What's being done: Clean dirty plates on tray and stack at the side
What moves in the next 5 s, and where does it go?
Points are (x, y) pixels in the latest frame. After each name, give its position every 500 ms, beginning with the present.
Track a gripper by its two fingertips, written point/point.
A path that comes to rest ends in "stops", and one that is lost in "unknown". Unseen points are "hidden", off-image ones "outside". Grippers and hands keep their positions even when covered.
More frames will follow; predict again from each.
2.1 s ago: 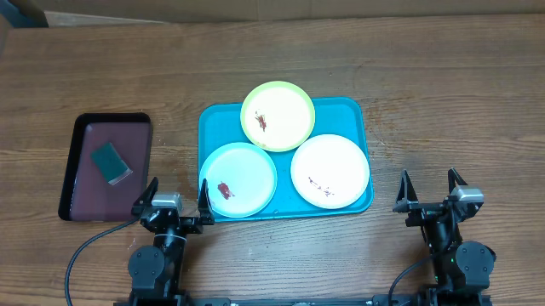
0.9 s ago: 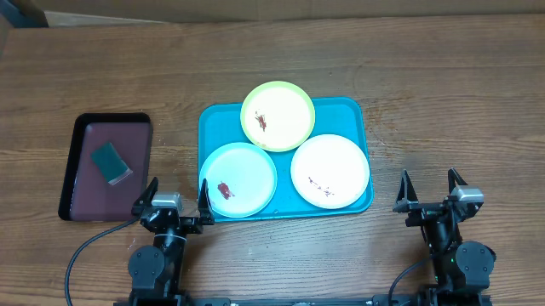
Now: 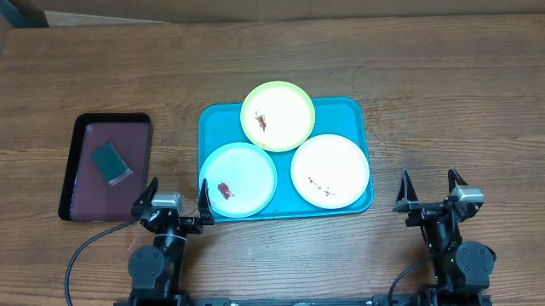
robot's left gripper: (158, 179)/(203, 180) (181, 169)/(223, 183) (114, 166)/(169, 159) (63, 150)/(114, 124) (47, 168)/(87, 136) (75, 178)/(110, 150) (99, 182)/(127, 157) (102, 177)/(128, 154) (108, 172)/(110, 170) (91, 178)/(121, 153) (96, 169)/(110, 158)

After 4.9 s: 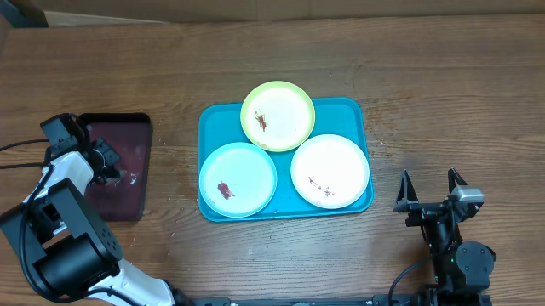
robot's left gripper: (102, 162)/(103, 162) (99, 186)/(122, 167) (96, 186)/(126, 162) (94, 167)/(113, 151) (96, 182)/(126, 158) (115, 179)/(118, 177) (94, 177)/(124, 152) (95, 179)/(124, 155) (116, 181)/(116, 180) (93, 178)/(123, 154) (104, 161)/(106, 160)

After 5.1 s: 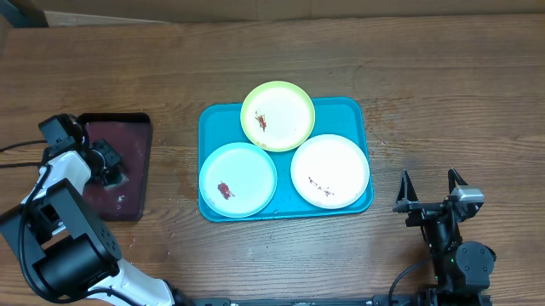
robot's left gripper: (99, 169)/(114, 157) (115, 183)/(117, 180) (99, 190)/(130, 165) (95, 174)/(120, 154) (100, 178)/(122, 161) (121, 176)/(122, 176) (120, 184)/(136, 168) (108, 180)/(135, 154) (103, 180)/(129, 156) (115, 176)/(125, 166) (113, 170)/(113, 170)

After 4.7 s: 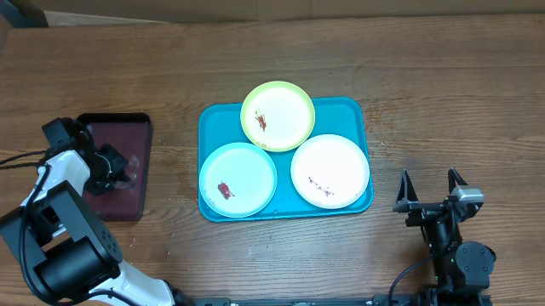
green sponge: (120, 173) (117, 170) (115, 168) (86, 119) (97, 138) (98, 135) (90, 129) (78, 128) stops
robot's left gripper: (119, 172)/(119, 172) (90, 145)/(90, 145) (111, 161)/(111, 161) (76, 112)/(76, 111) (111, 155)/(111, 155) (103, 135)/(103, 134) (84, 129)/(84, 128) stops

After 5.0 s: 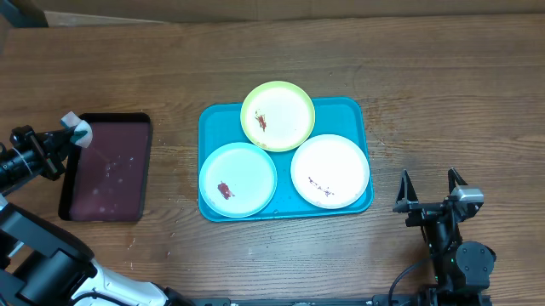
green sponge: (77, 129) (76, 130) (76, 132) (76, 133) (76, 133) (76, 133) (82, 131) (82, 126) (97, 129) (72, 119) (102, 137)
robot's left gripper: (82, 129)/(82, 128) (80, 129)/(80, 129) (80, 131)/(80, 131) (80, 132)/(80, 131) (80, 132)/(80, 131) (80, 132)/(80, 131) (76, 120)/(76, 120) (118, 138)/(118, 138) (107, 135)/(107, 135) (72, 119)/(72, 119) (103, 136)/(103, 136)

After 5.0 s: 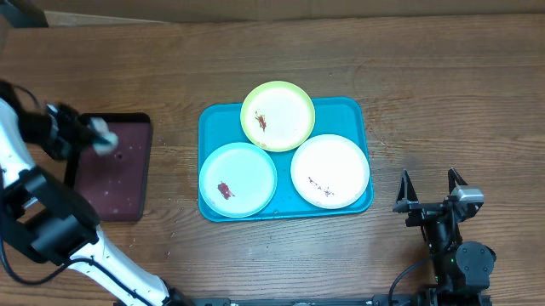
green sponge: (102, 137) (86, 128) (79, 127) (100, 139) (118, 87) (234, 151) (250, 171) (245, 175) stops
robot's left gripper: (103, 136)/(103, 136) (96, 138)/(96, 138) (57, 117)/(57, 117) (91, 141)/(91, 141) (118, 90)/(118, 89) (251, 151)/(251, 151) (251, 168)/(251, 168) (237, 180)/(260, 173) (229, 154)/(265, 145) (181, 157)/(220, 138) (157, 172)/(193, 147)
robot's right gripper: (405, 171)/(450, 170) (405, 171)/(450, 170) (404, 171)/(450, 170) (405, 171)/(450, 170) (404, 171)/(450, 170) (404, 171)/(450, 170) (405, 171)/(450, 170) (404, 171)/(450, 170) (405, 171)/(450, 170) (404, 168)/(450, 165) (379, 212)/(412, 170)

